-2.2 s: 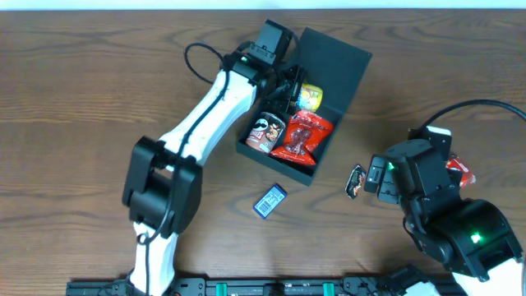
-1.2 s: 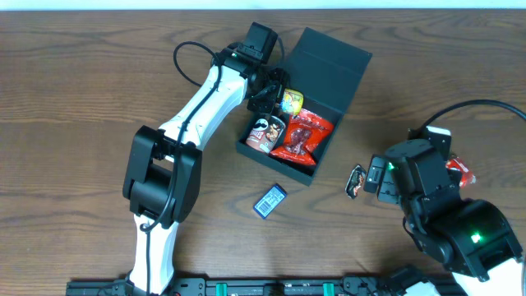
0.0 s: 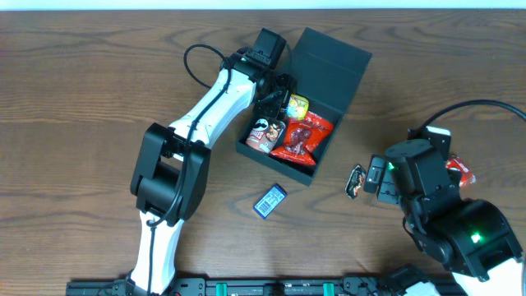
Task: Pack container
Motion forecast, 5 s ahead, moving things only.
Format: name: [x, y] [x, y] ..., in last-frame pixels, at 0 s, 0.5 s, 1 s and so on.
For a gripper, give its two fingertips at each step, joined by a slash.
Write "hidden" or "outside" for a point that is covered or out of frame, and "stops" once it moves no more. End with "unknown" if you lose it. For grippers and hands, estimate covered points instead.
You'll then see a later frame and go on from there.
robot's left gripper: [286, 114]/[293, 95] [286, 114]/[293, 95] [285, 121]/[297, 87] [295, 102]/[313, 69] [236, 72]/[279, 60] [163, 121]/[216, 121] [158, 155]/[209, 156] [160, 157]/[212, 160] stops
robot's right gripper: [378, 162]/[429, 173] [378, 162]/[429, 173] [378, 163]/[429, 173] [379, 162]/[431, 173] [393, 167]/[445, 180] [404, 172]/[452, 194] [454, 163]/[469, 211] [436, 154]/[456, 191] [422, 162]/[446, 195] [417, 172]/[439, 202] [423, 181]/[434, 194]

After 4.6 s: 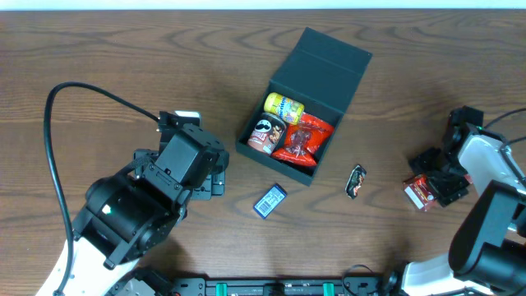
red Hello Panda box: [440, 182] [440, 182] [446, 173] [417, 153] [357, 141] [325, 142] [315, 143] [306, 145] stops
robot's right gripper: [419, 175]/[438, 200] [424, 181]/[434, 194] [428, 182]/[435, 191] [412, 152]/[418, 160] [337, 145]/[344, 151] [309, 138]/[316, 143] [299, 140]/[305, 144] [294, 142]/[307, 148] [284, 133]/[320, 149] [269, 120]/[308, 129] [273, 123]/[312, 127]

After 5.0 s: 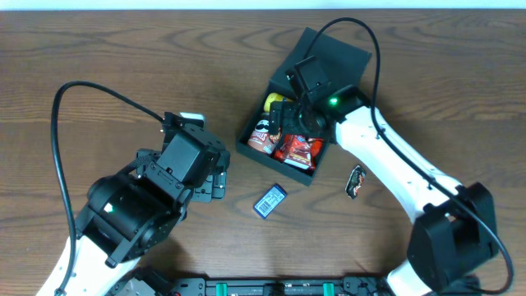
robot's left gripper: [164, 158]/[214, 164] [164, 159]/[214, 164] [163, 159]/[213, 166] [147, 187]/[198, 199] [202, 184]/[244, 199] [237, 193]/[270, 212] [250, 193]/[276, 219] [257, 189]/[281, 216] [261, 191]/[279, 212] [266, 196]/[274, 205] [261, 197]/[270, 206]
robot's right gripper: [273, 123]/[312, 127] [280, 126]/[318, 130] [275, 116]/[315, 120] [336, 132]/[385, 139] [370, 165]/[420, 176] [377, 167]/[427, 181] [381, 167]/[432, 181] stops

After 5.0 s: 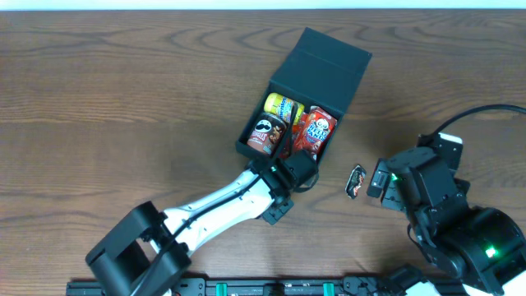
robot's left gripper: [261, 197]/[270, 206] [278, 158]/[289, 167] [274, 130]/[284, 138] [277, 135]/[286, 142] [274, 130]/[292, 144] [259, 114]/[292, 139] [213, 113]/[254, 140] [206, 120]/[248, 145] stops
robot's right gripper: [383, 166]/[435, 181] [384, 165]/[436, 180] [384, 164]/[436, 180] [385, 165]/[436, 180] [385, 166]/[436, 181] [386, 173]/[436, 191] [359, 180]/[398, 203] [335, 172]/[363, 203] [351, 177]/[382, 205] [348, 185]/[381, 208] [347, 183]/[380, 205]

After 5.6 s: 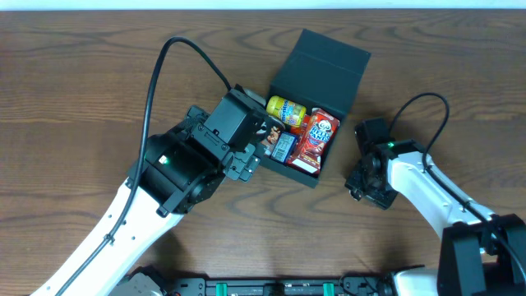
small dark candy bar: [359, 183] [364, 185] [365, 183] hidden hidden hidden hidden [284, 136] stops
robot's left gripper: [205, 121]/[247, 146] [204, 122]/[247, 147] [203, 124]/[245, 149] [202, 126]/[244, 151] [200, 126]/[242, 152] [200, 126]/[242, 152] [200, 127]/[242, 152] [200, 127]/[242, 152] [188, 88]/[234, 104] [228, 64]/[260, 69] [256, 67]/[281, 67]
robot's right gripper: [358, 188]/[377, 199] [366, 188]/[375, 194] [371, 188]/[371, 188] [372, 182]/[372, 182] [342, 149]/[342, 149] [304, 141]/[304, 141] [292, 140]/[297, 144] [271, 122]/[301, 144] [287, 116]/[323, 131] [315, 150]/[357, 161] [335, 163]/[379, 174]

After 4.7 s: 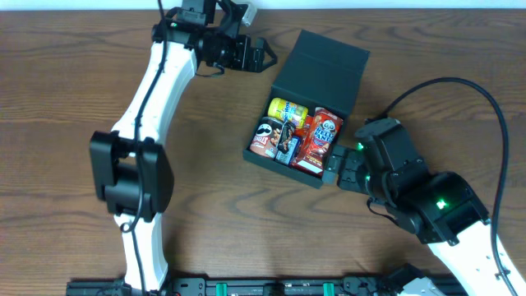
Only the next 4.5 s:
robot's left gripper: [247, 57]/[276, 60] [259, 72]/[283, 71] [271, 74]/[296, 76] [247, 70]/[276, 73] [202, 42]/[242, 52] [175, 62]/[218, 73] [168, 65]/[212, 77] stops
robot's right gripper: [327, 158]/[371, 170] [336, 163]/[381, 175] [338, 167]/[383, 178] [327, 159]/[372, 167] [288, 149]/[330, 145] [263, 159]/[300, 148] [275, 161]/[295, 152] [296, 158]/[305, 149] [295, 158]/[301, 150] [296, 157]/[296, 152]

